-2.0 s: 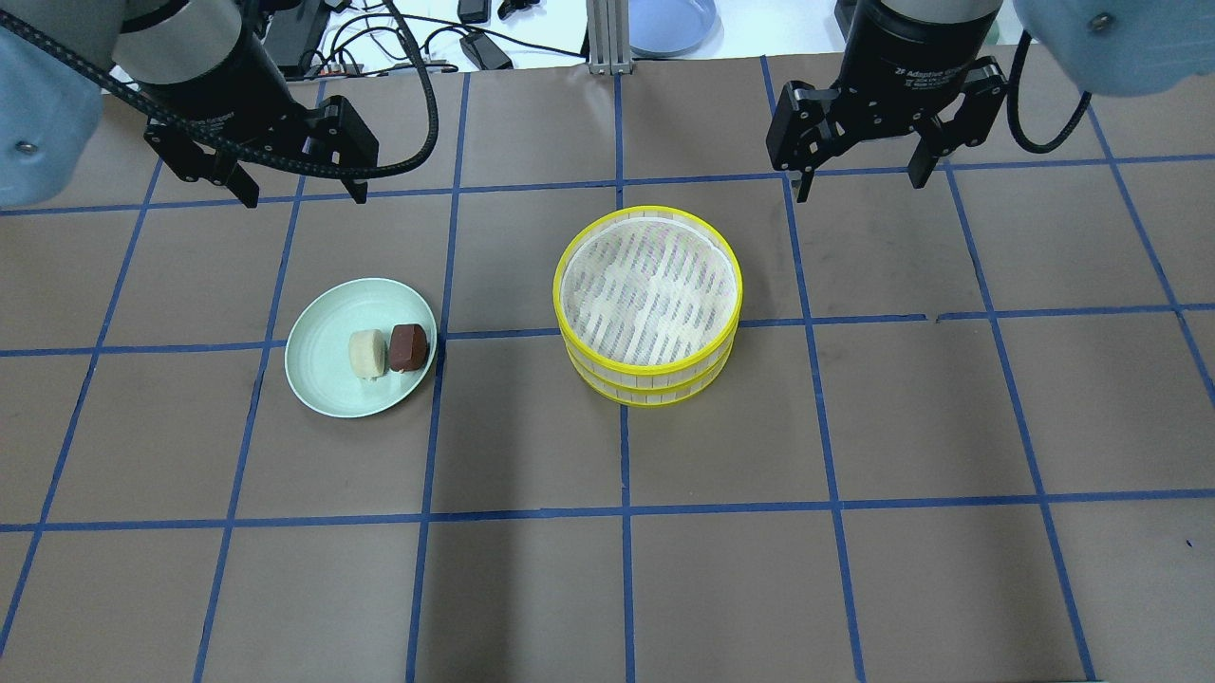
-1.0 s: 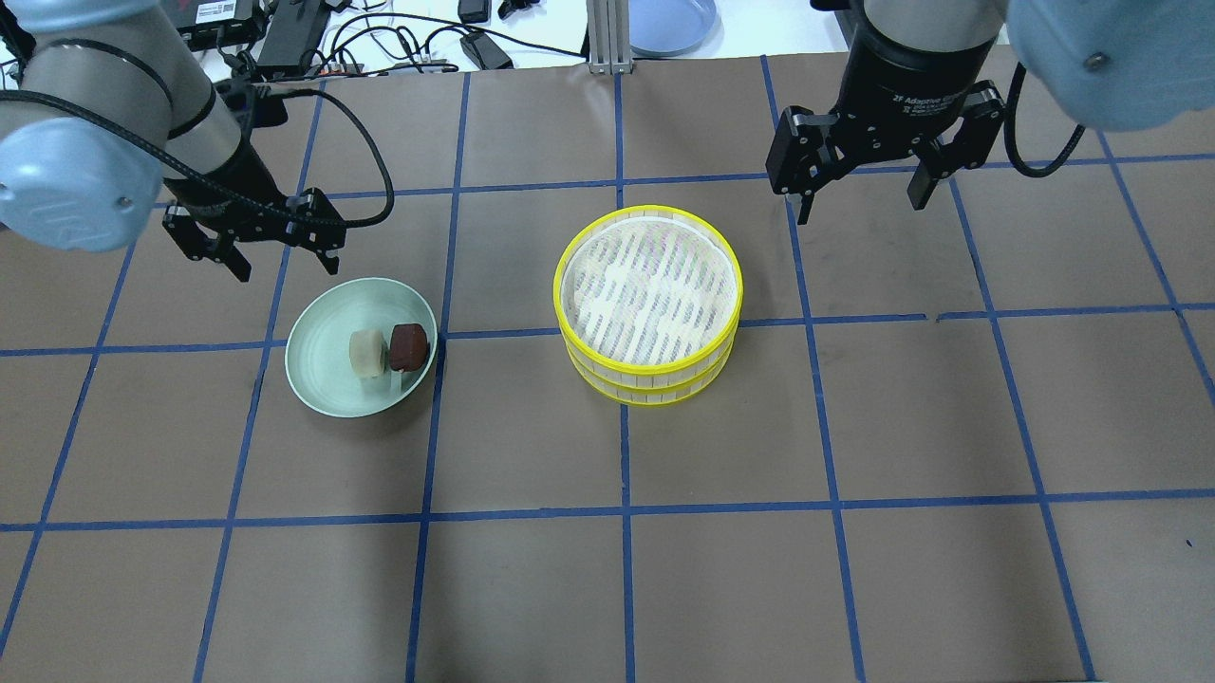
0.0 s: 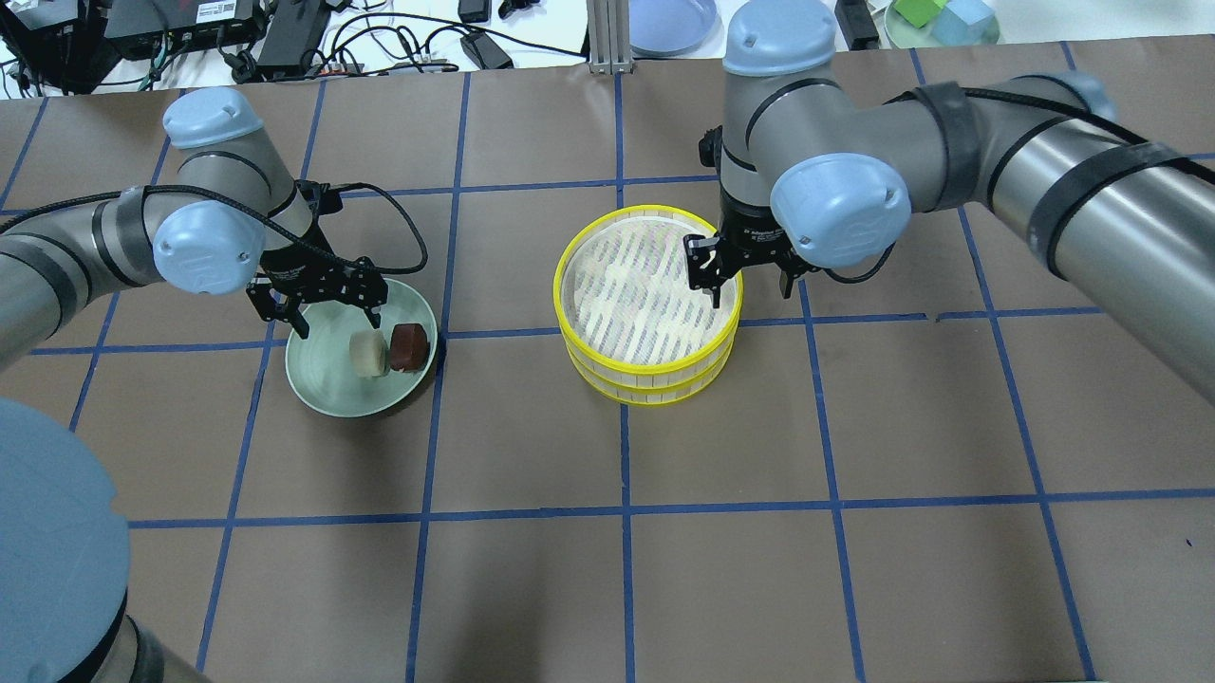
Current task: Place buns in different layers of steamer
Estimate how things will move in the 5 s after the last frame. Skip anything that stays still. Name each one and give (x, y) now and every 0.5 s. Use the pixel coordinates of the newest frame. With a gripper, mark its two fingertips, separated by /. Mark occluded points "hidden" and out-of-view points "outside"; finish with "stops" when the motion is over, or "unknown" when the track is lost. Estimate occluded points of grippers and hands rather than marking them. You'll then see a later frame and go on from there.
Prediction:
white bun: (366, 353) (363, 355) (354, 350) (343, 322) (410, 291) (530, 303) (610, 342) (611, 349) (611, 355) (611, 355) hidden
yellow-rimmed steamer layer: (647, 296) (654, 298) (670, 301) (752, 271) (837, 258) (875, 263) (874, 266) (871, 266) (865, 265) (828, 264) (719, 298)
yellow-rimmed steamer layer: (649, 319) (653, 320) (657, 347) stops
robot's left gripper: (311, 335)/(376, 325) (327, 355)/(387, 345) (341, 355)/(376, 349) (343, 320)/(350, 319) (387, 267)/(396, 266) (542, 290)/(548, 288) (612, 347)/(626, 342) (594, 358)/(657, 333) (583, 344)/(651, 319) (458, 288)/(530, 279) (348, 314)/(417, 315)
robot's right gripper: (716, 299)/(786, 290) (729, 319)/(763, 315) (759, 293)/(766, 292) (854, 237)/(863, 236) (978, 229)/(988, 228) (996, 234)/(1006, 233) (996, 236)/(1006, 234) (996, 238)/(1005, 237) (988, 237)/(998, 235) (951, 239)/(961, 238) (805, 263)/(813, 262)

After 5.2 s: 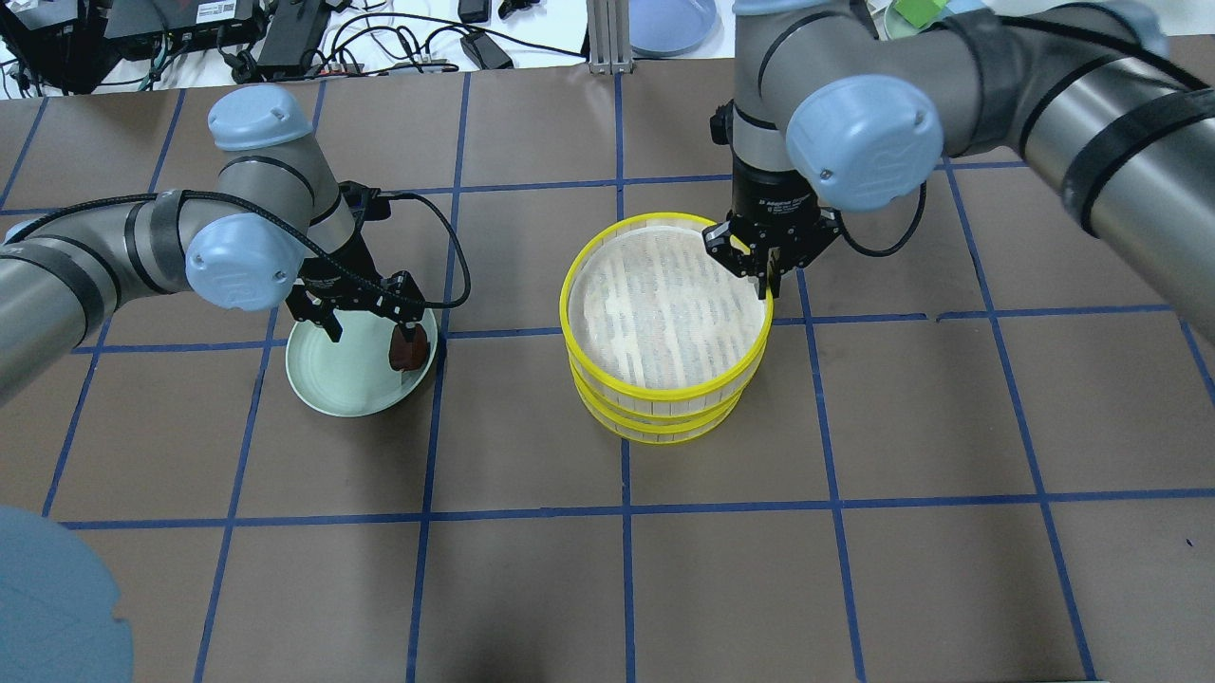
brown bun: (406, 347) (406, 347) (406, 347) (406, 347) (405, 345) (397, 329) (387, 300) (454, 273) (543, 289) (625, 308) (616, 328)
robot's left gripper: (343, 338)/(410, 338) (362, 351)/(426, 347) (366, 334)/(429, 329) (376, 354)/(434, 349) (396, 354)/(419, 351) (397, 336)/(404, 335) (385, 302)/(393, 301) (453, 273)/(460, 272) (541, 283)/(548, 282) (619, 307)/(627, 304) (612, 321)/(661, 309)
robot's right gripper: (764, 292)/(772, 291) (747, 309)/(754, 308) (746, 308)/(753, 307) (749, 300)/(756, 298) (748, 308)/(755, 307) (746, 313)/(755, 311) (729, 257)/(788, 246) (756, 193)/(853, 179) (806, 172)/(910, 163) (818, 189)/(924, 181) (820, 192)/(927, 183)

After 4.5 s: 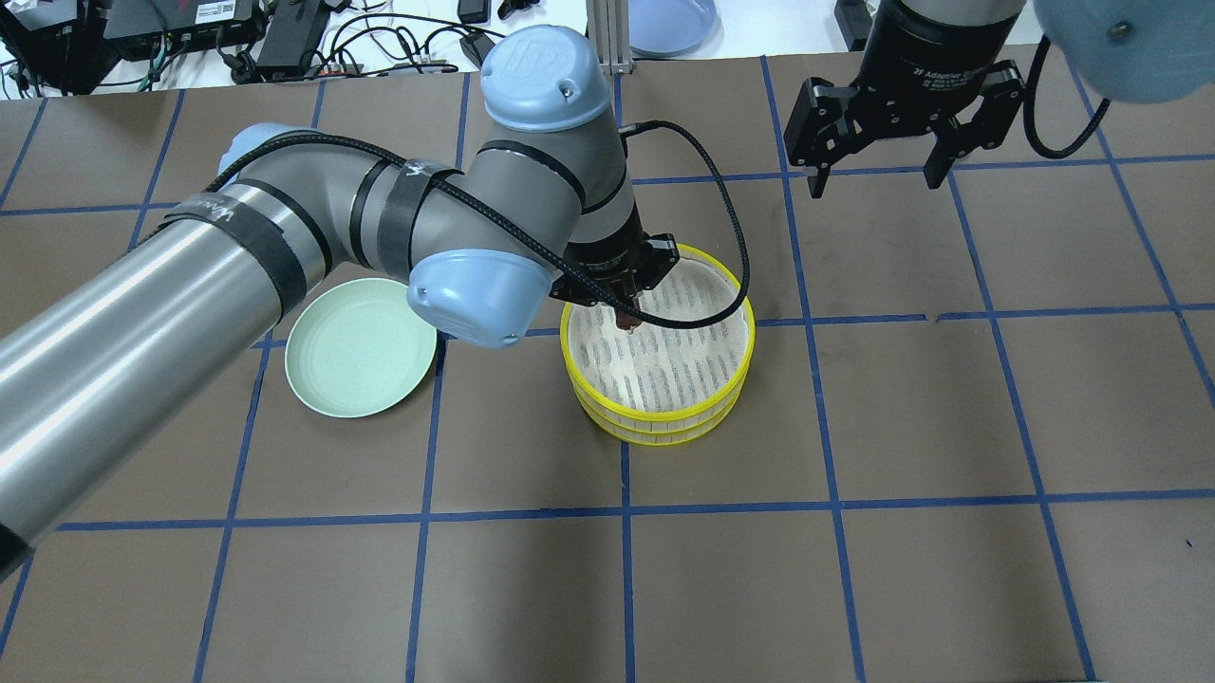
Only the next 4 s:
brown bun: (628, 309) (615, 329) (681, 343) stops
robot's left gripper: (620, 308)/(629, 305) (610, 321)/(663, 308) (565, 269)/(645, 258) (471, 214)/(555, 205) (328, 173)/(428, 167) (268, 174)/(379, 166) (261, 181)/(369, 170) (237, 186)/(340, 173) (222, 186)/(323, 173)

